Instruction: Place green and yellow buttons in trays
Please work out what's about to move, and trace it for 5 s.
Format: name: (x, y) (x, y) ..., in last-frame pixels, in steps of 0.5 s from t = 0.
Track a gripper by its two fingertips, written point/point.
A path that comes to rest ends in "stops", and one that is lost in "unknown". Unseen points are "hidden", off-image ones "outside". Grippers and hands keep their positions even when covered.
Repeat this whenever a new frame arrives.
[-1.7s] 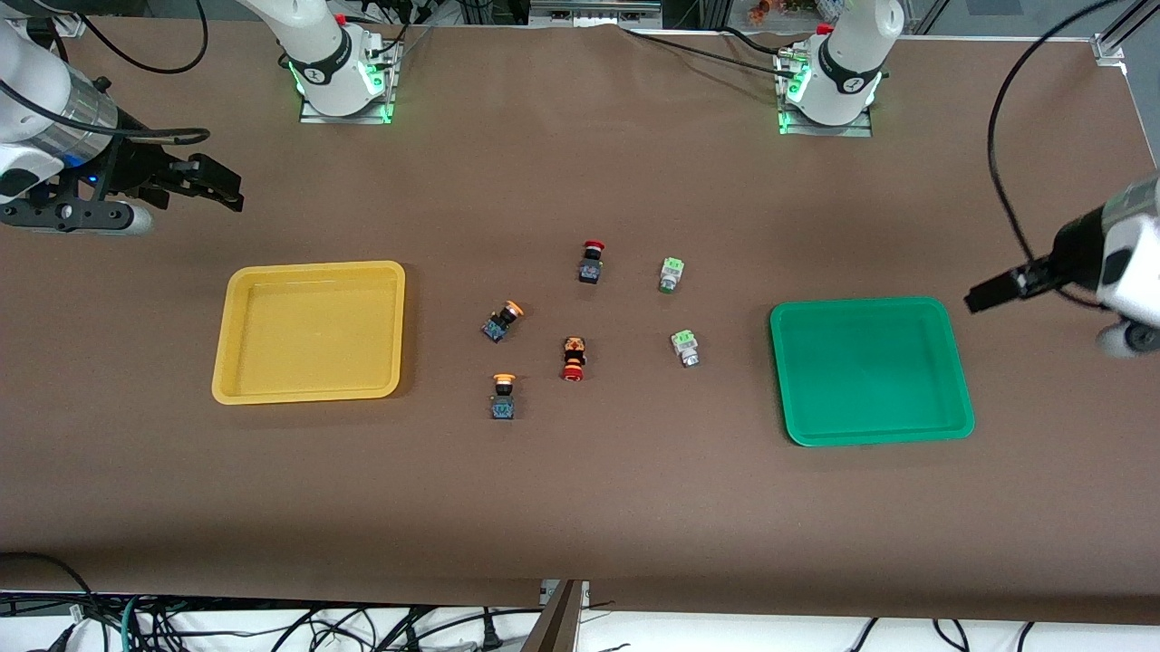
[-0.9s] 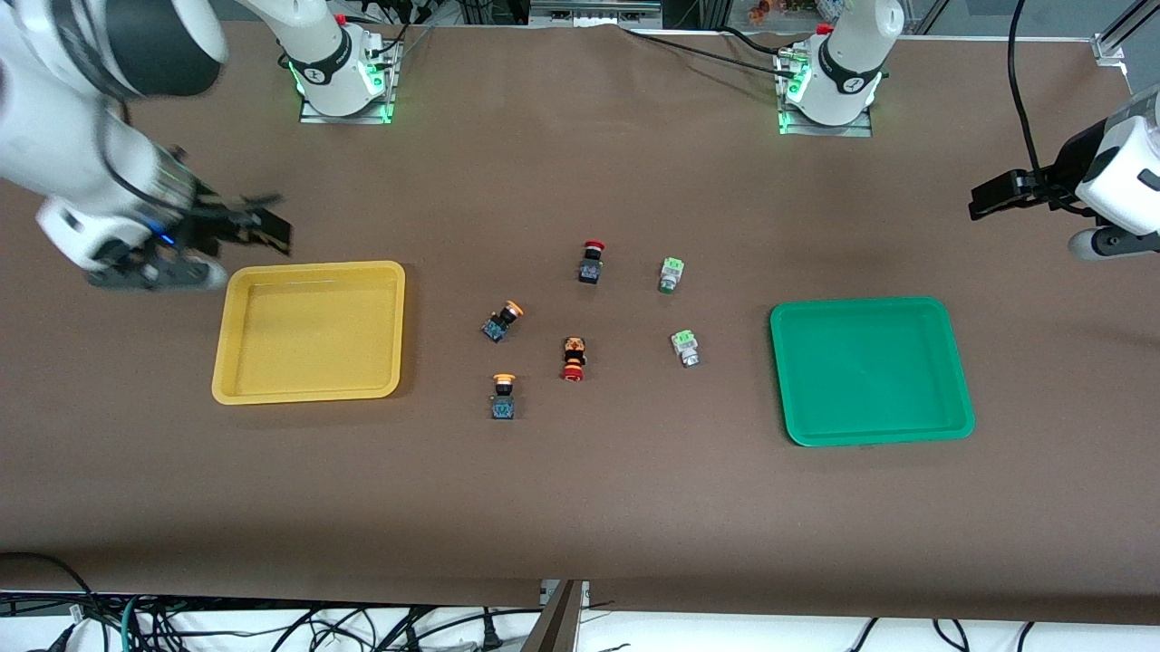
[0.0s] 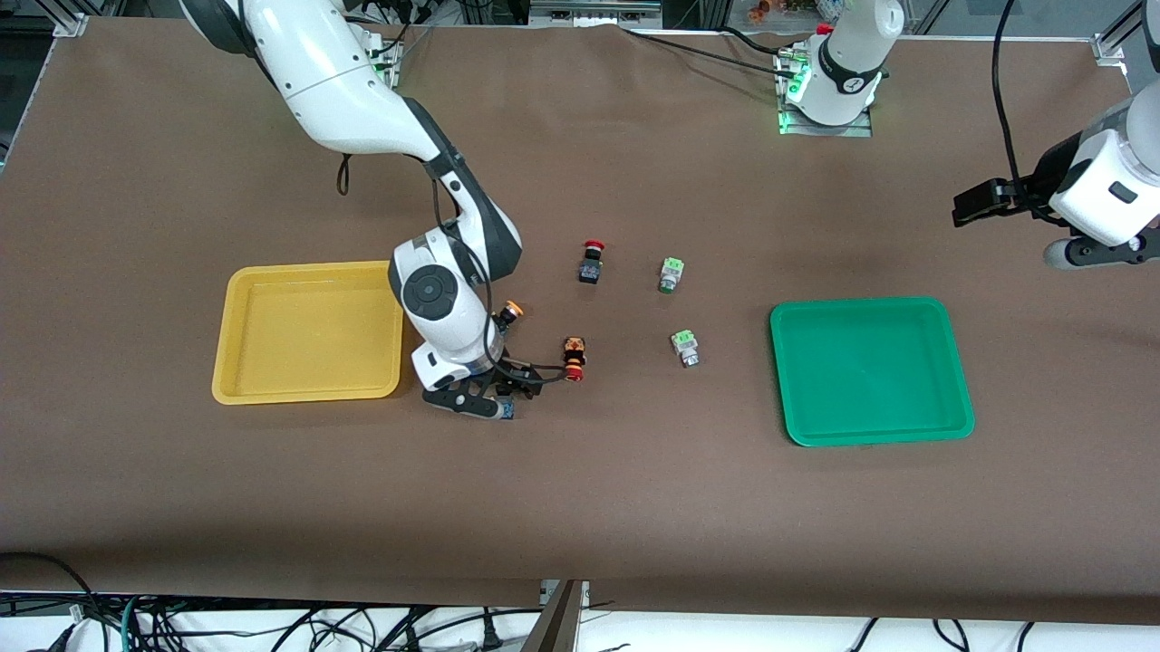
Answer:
yellow-capped button: (502, 395) (449, 392) (375, 386) hidden (286, 346) (286, 346) (286, 346) (286, 346) hidden (286, 346) (286, 346)
yellow-capped button: (502, 321) (502, 321) (502, 321) (502, 321) (502, 321) (502, 321) (498, 322) (451, 326) (362, 332) stops
green and white button: (685, 348) (685, 348) (685, 348) (685, 348) (685, 348) hidden hidden hidden hidden hidden (897, 359)
robot's left gripper: (955, 220)/(1026, 211) (885, 217)/(956, 206) (802, 231)/(869, 227) (762, 292)/(824, 289) (696, 333)/(749, 327) (667, 335)/(714, 328) (670, 353)/(715, 342) (672, 352)/(706, 342) (678, 351)/(697, 346) (738, 364)/(759, 363) (857, 367)/(877, 368)
robot's right gripper: (485, 383)/(529, 394) (494, 393)/(515, 397) (389, 388)/(408, 388) (293, 336)/(320, 335) (344, 324)/(386, 331) (461, 310)/(496, 330) (491, 318)/(512, 332) (414, 325)/(434, 332) (341, 328)/(369, 334) (292, 329)/(341, 339) (236, 276)/(293, 285)

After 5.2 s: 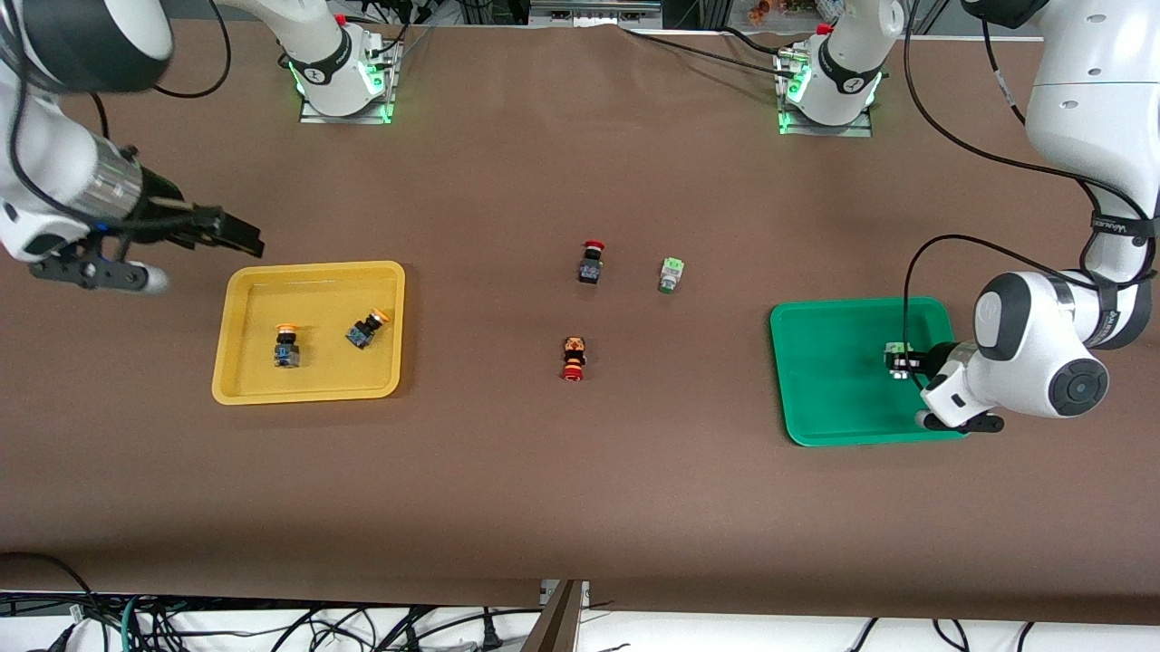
green and white button: (671, 273) (671, 273) (671, 273) (671, 273) hidden hidden hidden hidden (839, 353) stops
robot's left gripper: (888, 358)/(908, 359) (897, 351)/(919, 352) (844, 347)/(891, 350) (723, 319)/(770, 320) (666, 285)/(711, 288) (650, 265)/(694, 271) (661, 267)/(682, 269) (700, 290)/(721, 291) (827, 342)/(847, 343) (820, 343)/(845, 345) (848, 345)/(905, 350)
robot's right gripper: (198, 243)/(259, 251) (175, 206)/(241, 211) (148, 199)/(215, 204) (118, 206)/(189, 213) (114, 214)/(184, 222) stops

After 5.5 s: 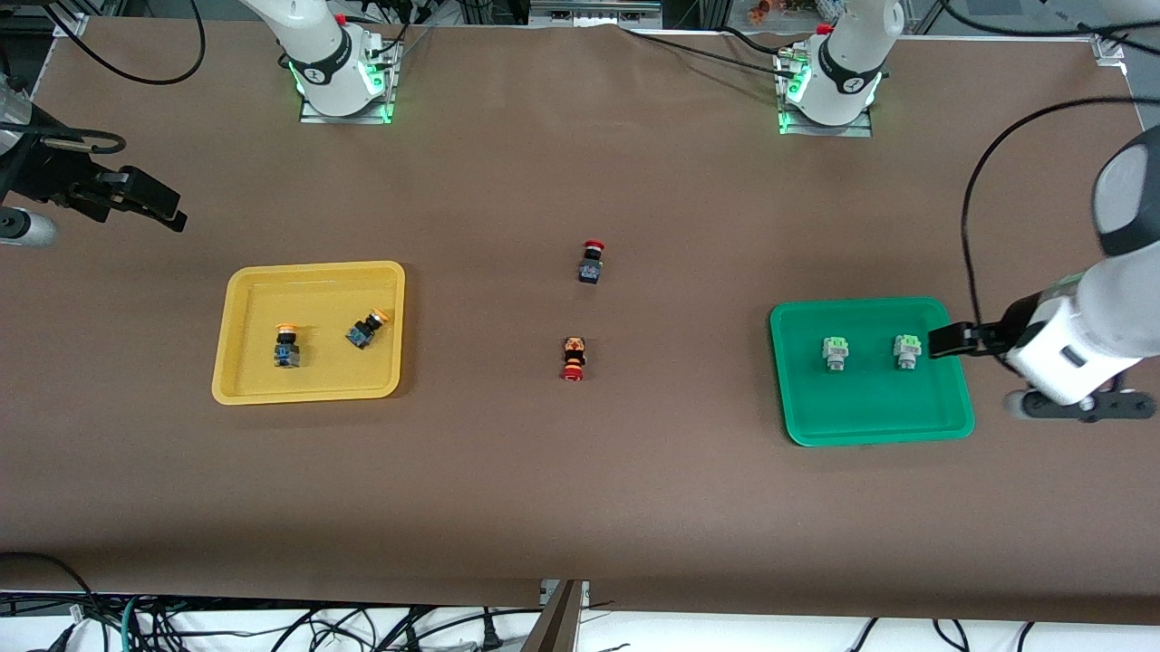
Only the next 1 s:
robot's left gripper: (931, 350)/(1000, 350) (1014, 275)/(1084, 264) (956, 231)/(1028, 226)

